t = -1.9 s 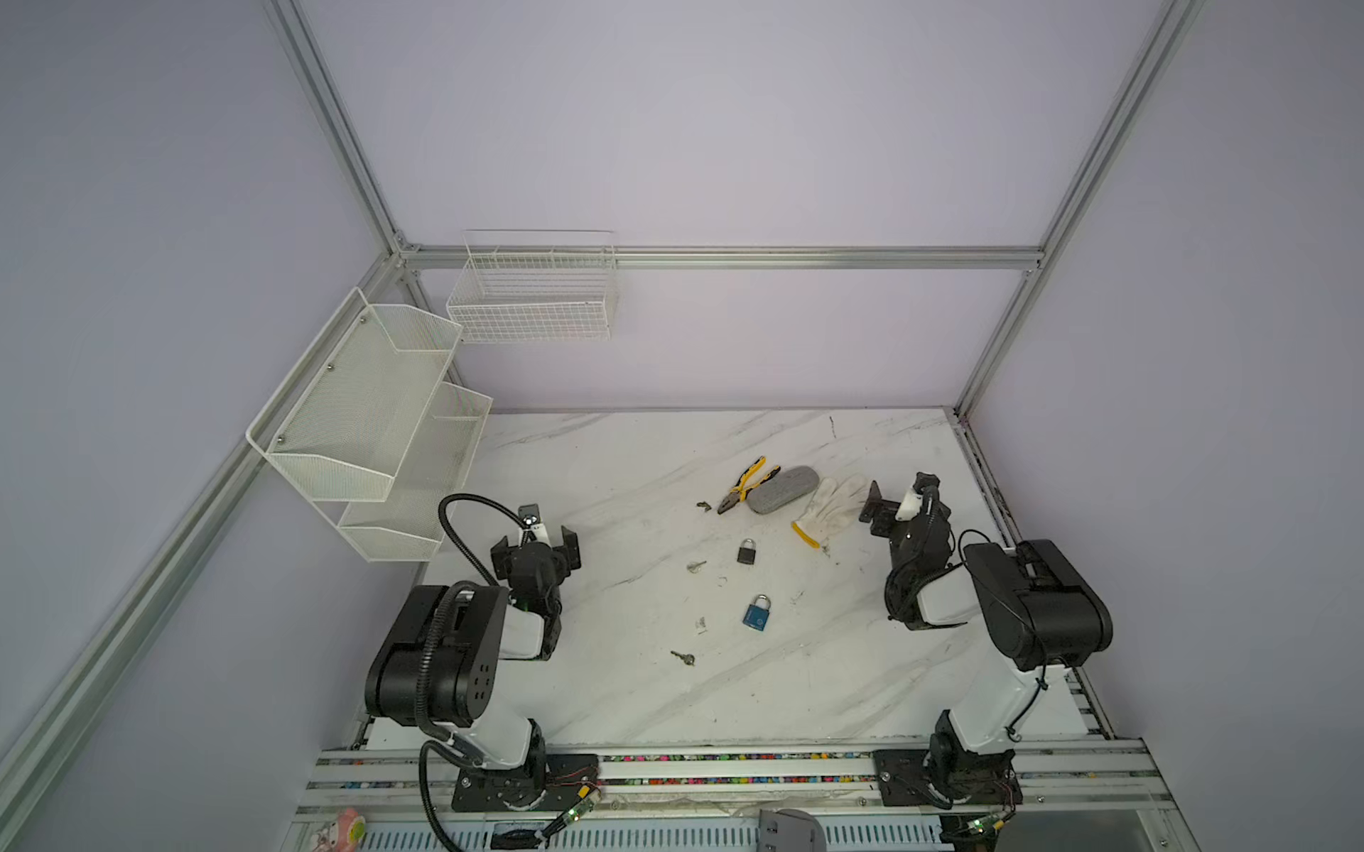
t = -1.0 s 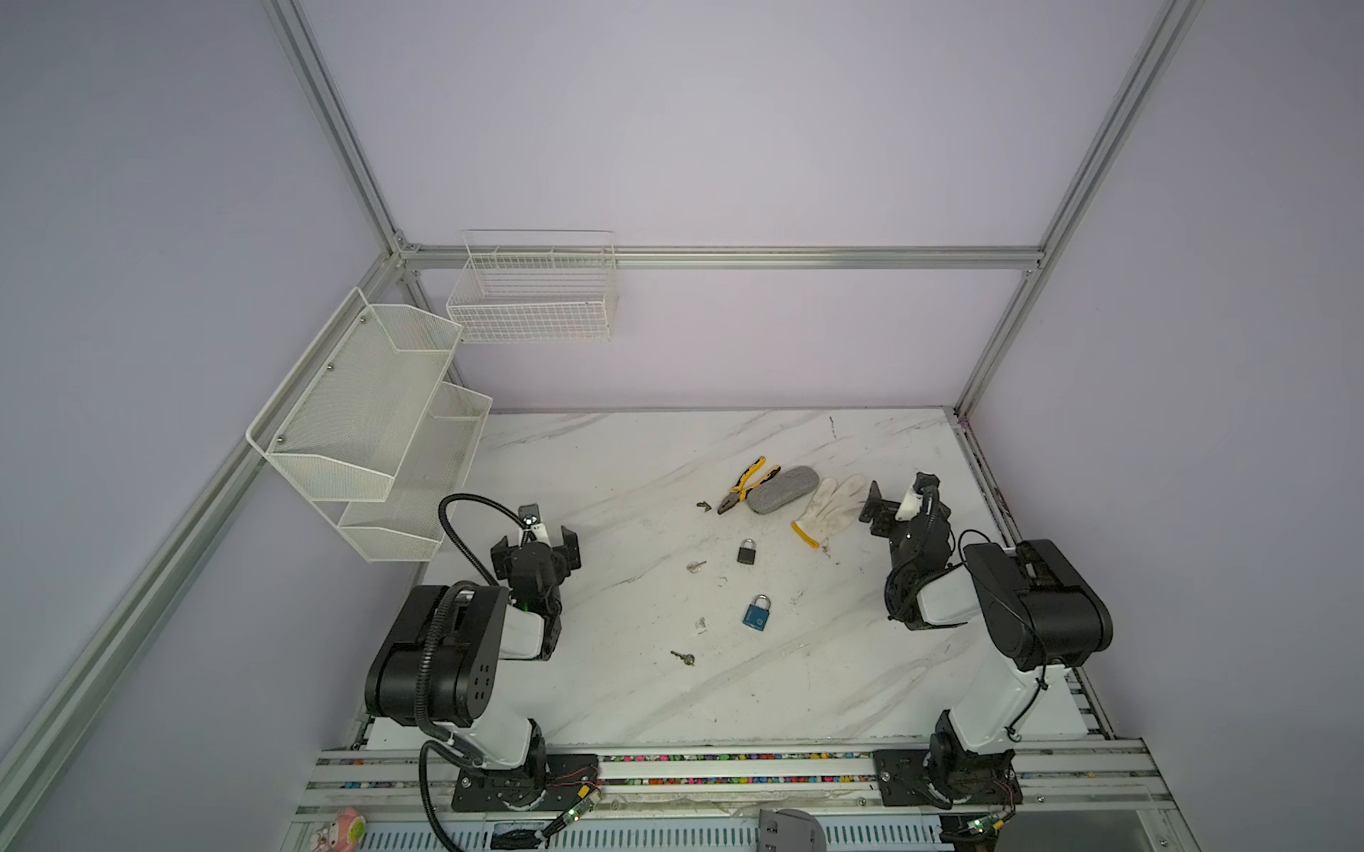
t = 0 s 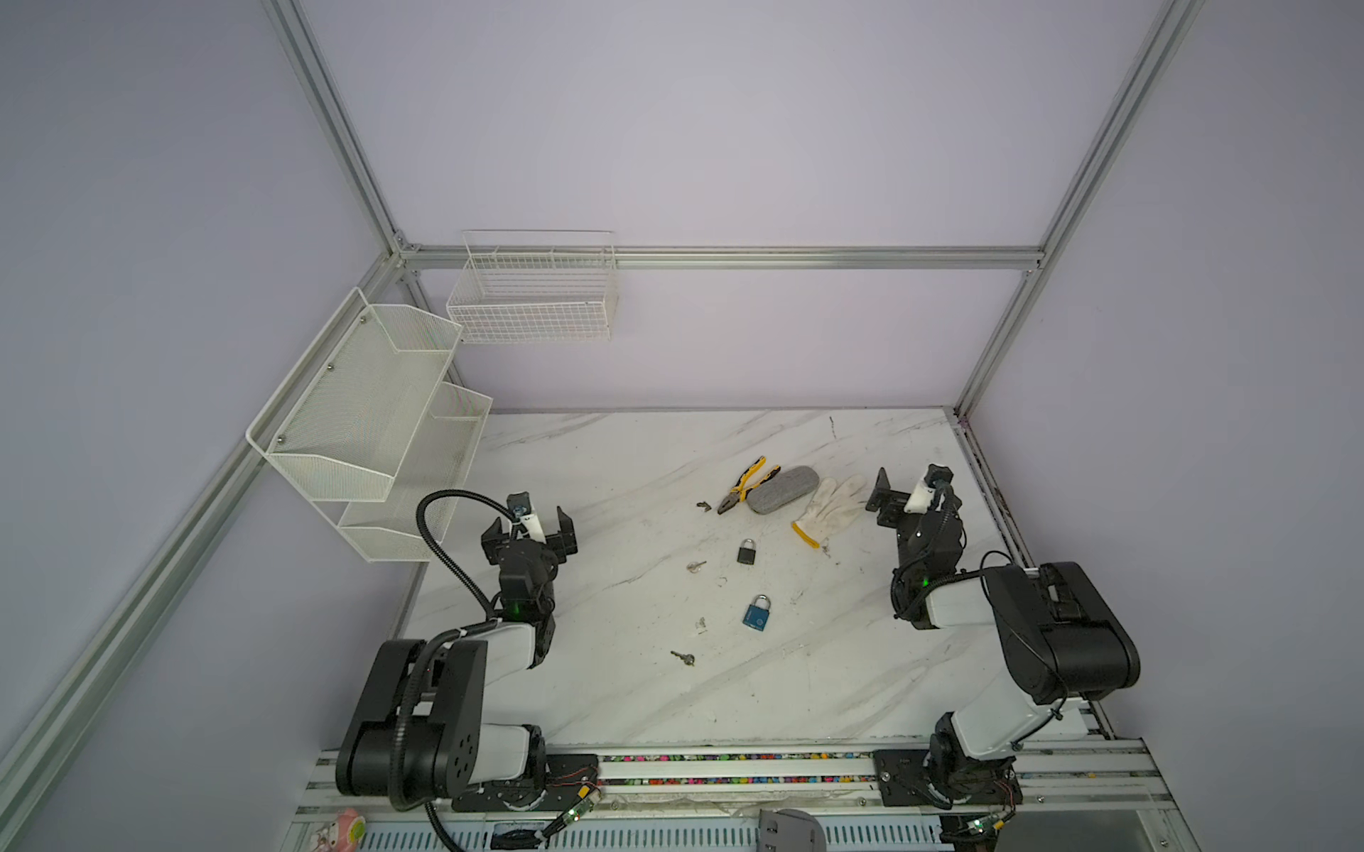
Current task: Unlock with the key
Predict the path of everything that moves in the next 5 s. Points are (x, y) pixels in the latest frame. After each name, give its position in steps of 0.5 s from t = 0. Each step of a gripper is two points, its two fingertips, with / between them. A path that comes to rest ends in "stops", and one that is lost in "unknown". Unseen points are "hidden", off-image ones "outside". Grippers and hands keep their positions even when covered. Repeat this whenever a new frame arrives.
robot's left gripper: (502, 519)/(558, 510) (502, 541)/(552, 515) (539, 555)/(580, 527) (584, 580)/(628, 560) (573, 613)/(618, 589) (569, 634)/(615, 607) (572, 637)/(617, 609) (573, 637)/(618, 609) (577, 638)/(620, 609) (589, 628)/(627, 597) (625, 605)/(656, 577)
robot's right gripper: (883, 470)/(936, 480) (896, 443)/(939, 469) (850, 457)/(890, 477) (760, 514)/(806, 517) (683, 616)/(732, 604) (674, 648)/(712, 639) (682, 657)/(702, 652) (687, 658)/(699, 655) (688, 657)/(692, 656) (696, 639)/(699, 639) (709, 594)/(711, 594)

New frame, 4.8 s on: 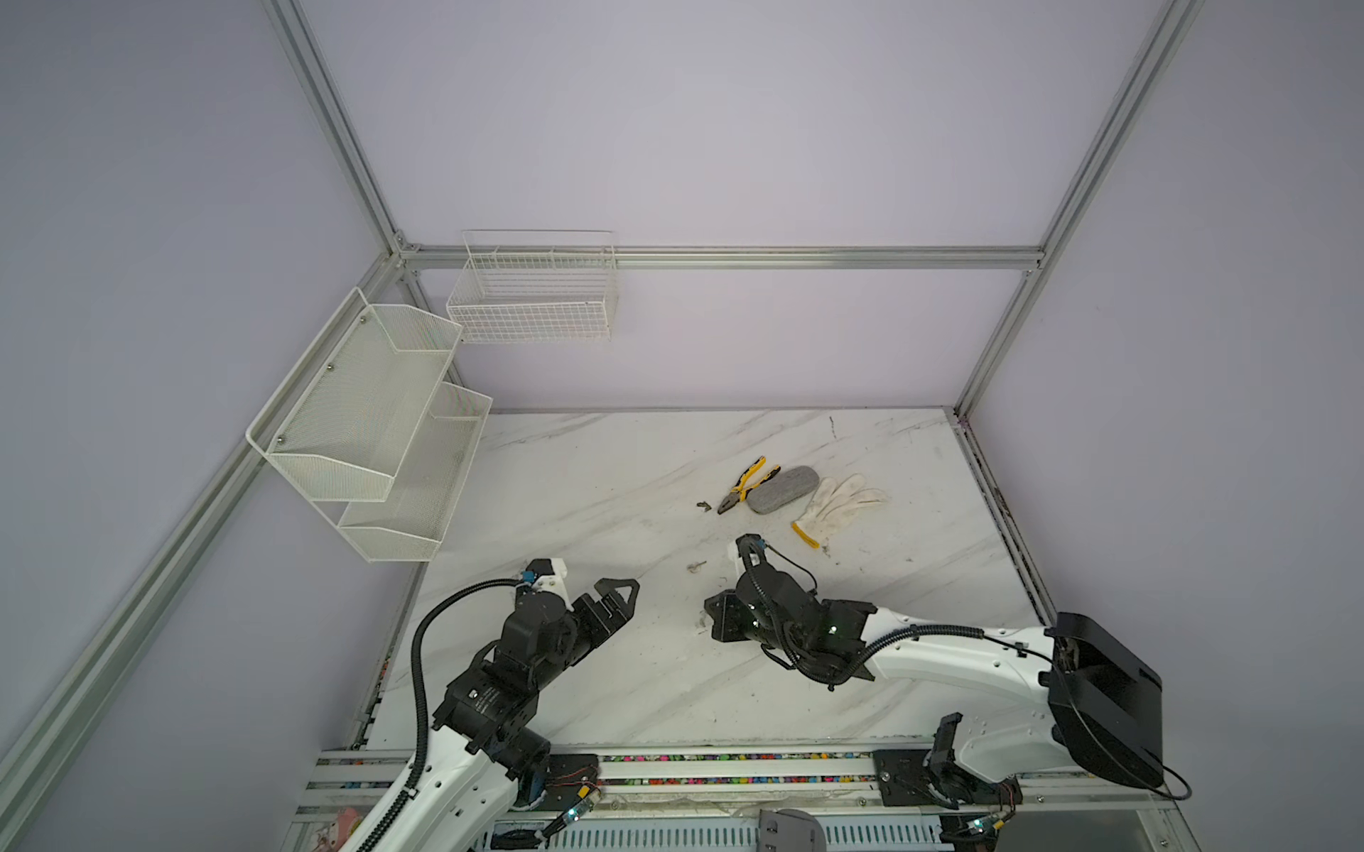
small black-headed key: hidden hidden (698, 561) (685, 551) (681, 547) (680, 544) (678, 543) (681, 541) (684, 539) (686, 537) (695, 527)
robot's left gripper: (605, 614)/(638, 584) (661, 596)/(690, 572) (678, 584)/(697, 550) (680, 570)/(688, 531) (679, 559)/(683, 531) (679, 560)/(682, 529) (677, 556)/(680, 528) (676, 549)/(677, 533) (678, 544)/(679, 540) stops
robot's right gripper: (706, 604)/(709, 604) (709, 579)/(711, 580) (695, 558)/(697, 559) (676, 551)/(678, 551) (682, 548)/(684, 548) (676, 545)/(678, 545) (676, 547)/(678, 547) (687, 550)/(689, 550) (693, 545)/(695, 545) (693, 545)/(695, 545) (696, 539)/(707, 535)

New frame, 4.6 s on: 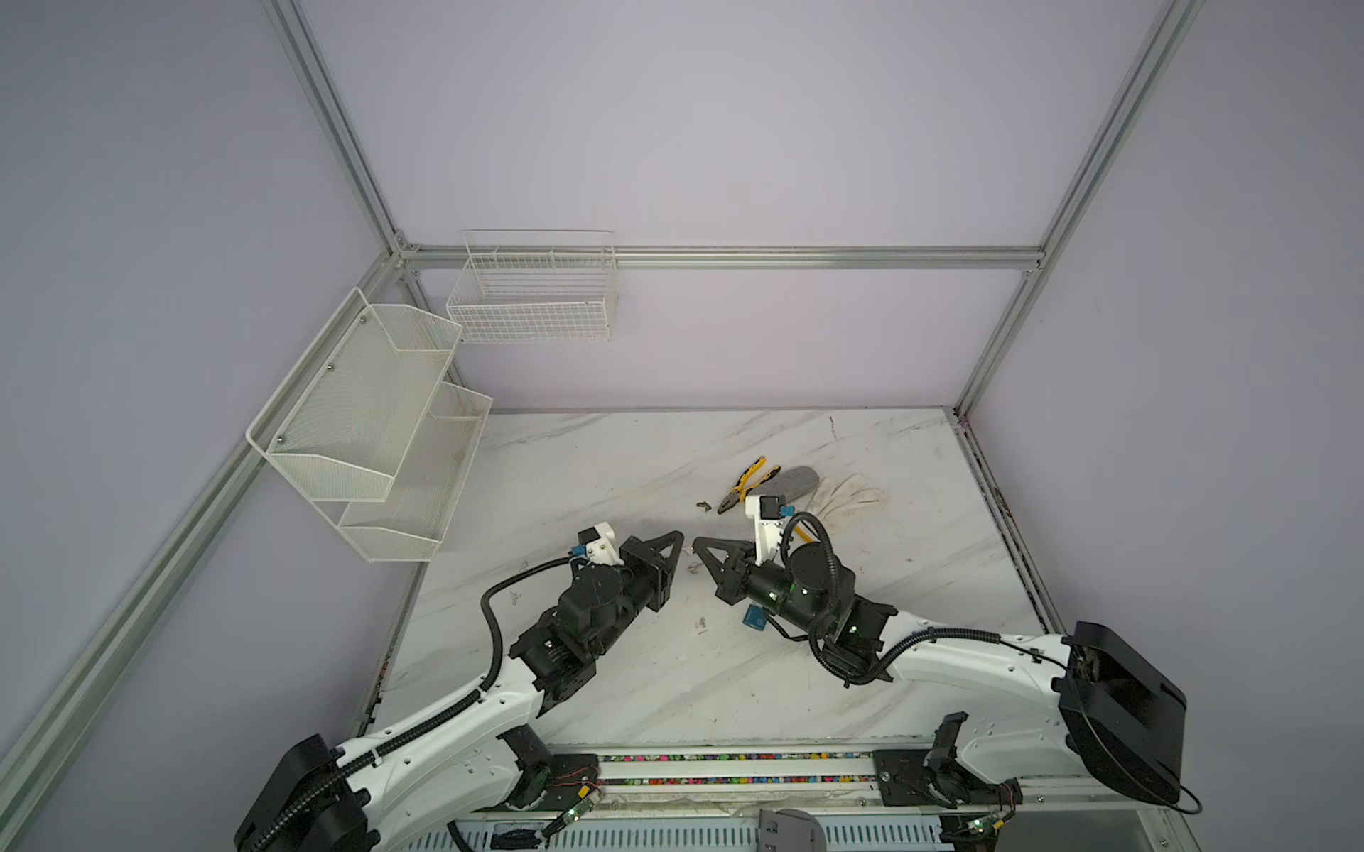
small black-headed key: (686, 537) (697, 525) (708, 512) (717, 503) (719, 504) (720, 505) (720, 505) (720, 505) (728, 501) (743, 492) (780, 510)
robot's left gripper: (681, 536)/(681, 535) (678, 530)/(679, 528) (703, 502)/(704, 502) (716, 496)/(717, 497) (720, 499)/(721, 500) (722, 495)/(723, 496) (722, 494)/(723, 495) (721, 493)/(723, 493) (721, 492)/(722, 492) (689, 477)/(723, 488) (685, 545)/(730, 545)
robot's right gripper: (694, 544)/(696, 544) (698, 535)/(712, 530) (724, 519)/(734, 517) (717, 527)/(722, 524) (716, 523)/(720, 520) (716, 522)/(718, 520) (718, 520)/(720, 518) (717, 521)/(719, 519) (718, 520)/(719, 519) (743, 501)/(744, 500) (787, 514)/(789, 514)

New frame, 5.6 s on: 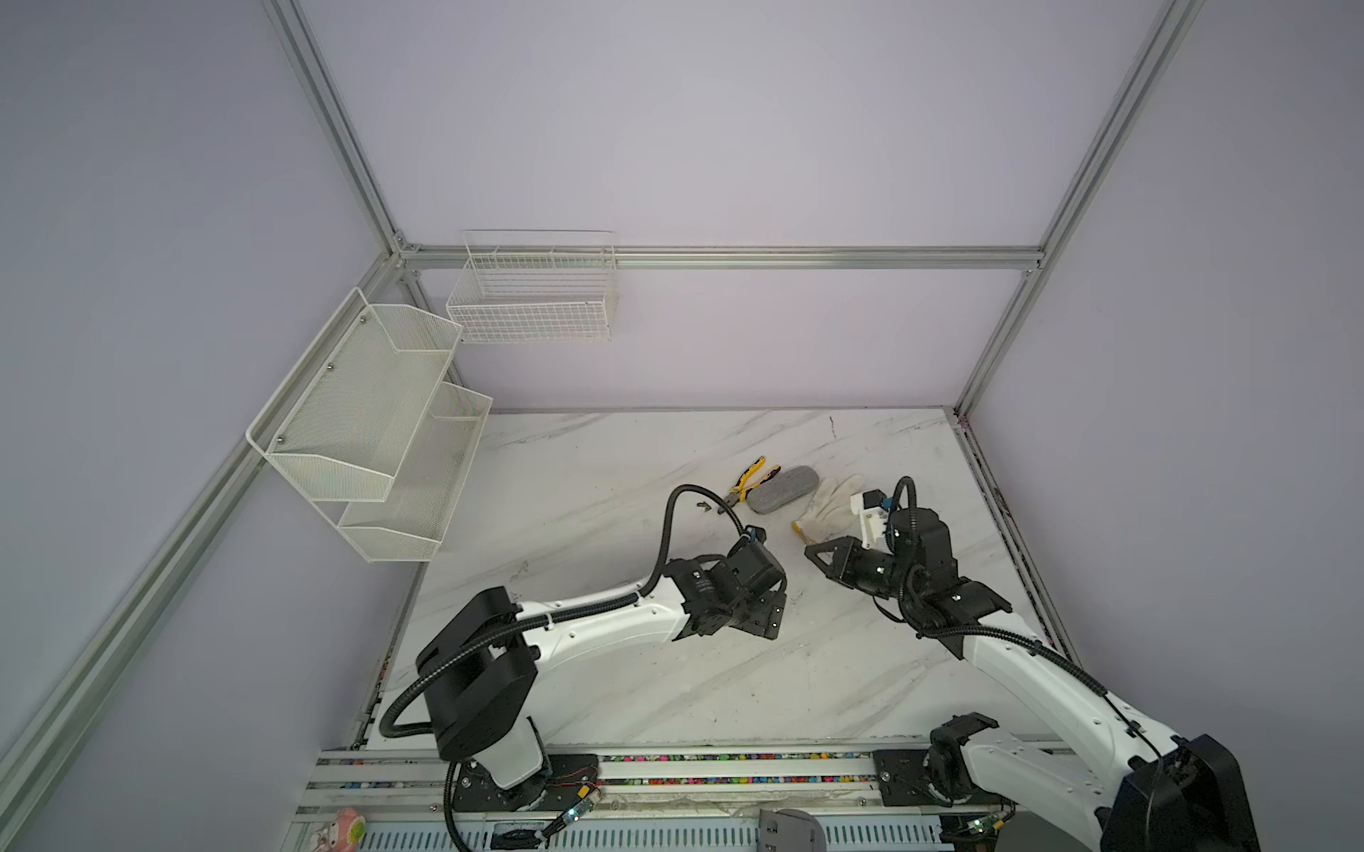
small black-headed key: (804, 543) (811, 537) (812, 537) (812, 537) (812, 537) (812, 537) (813, 536) (811, 540) (771, 566) (731, 586) (704, 588)
robot's left gripper: (729, 596)/(778, 612) (743, 607)/(783, 623) (742, 615)/(776, 624) (748, 616)/(777, 622) (748, 617)/(775, 621) (747, 618)/(771, 622) (750, 617)/(770, 620) (737, 600)/(758, 601) (691, 569)/(711, 563) (683, 551)/(702, 541) (680, 544)/(698, 533)
robot's right gripper: (807, 550)/(810, 552) (816, 546)/(818, 547) (817, 544)/(820, 546) (816, 548)/(818, 549) (817, 548)/(819, 549) (816, 549)/(818, 550) (816, 549)/(818, 550) (826, 540)/(828, 541) (790, 558)/(793, 559) (727, 606)/(729, 606) (707, 591)/(709, 592)

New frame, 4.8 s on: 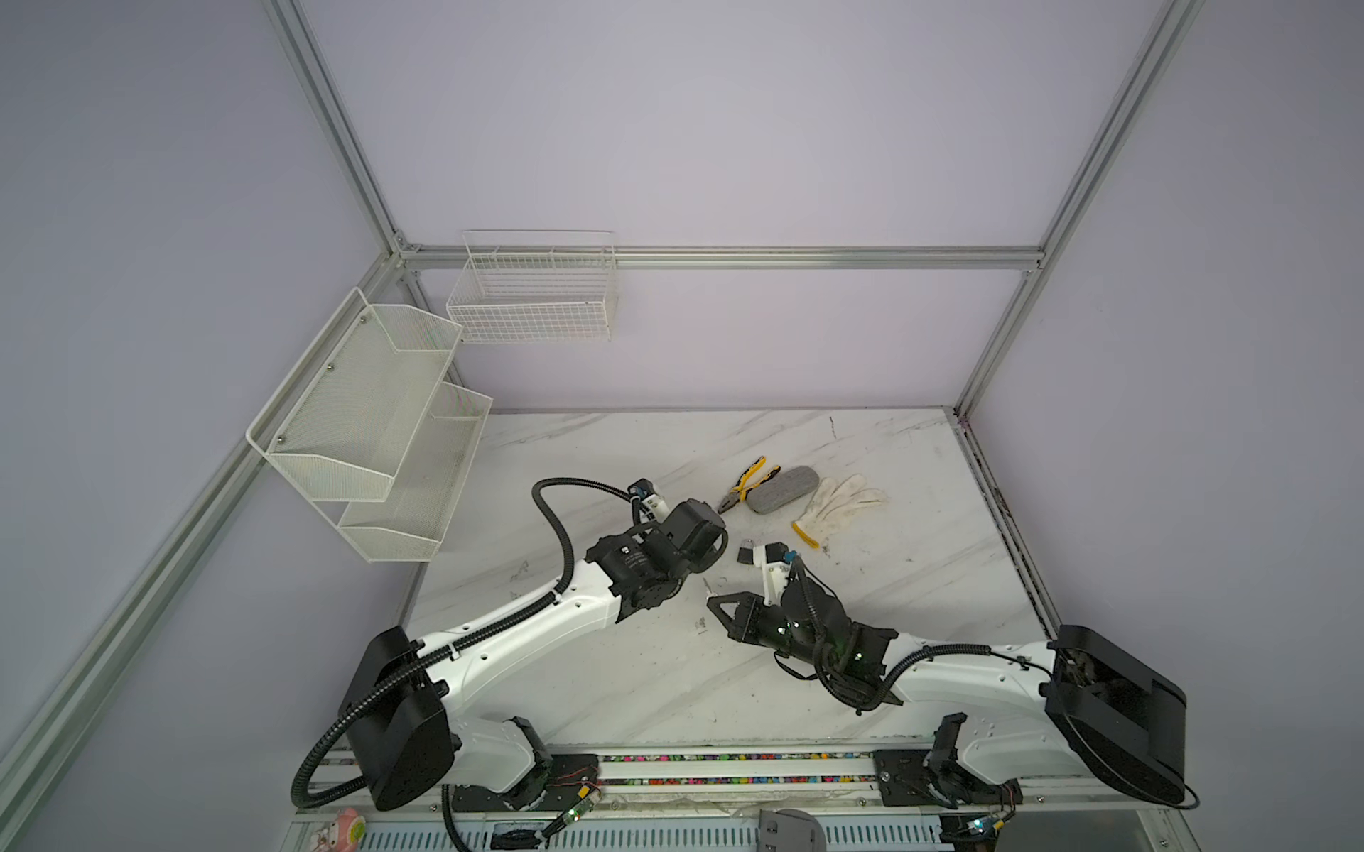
robot's right gripper: (709, 601)/(712, 602) (703, 583)/(706, 584) (701, 577)/(704, 578) stops

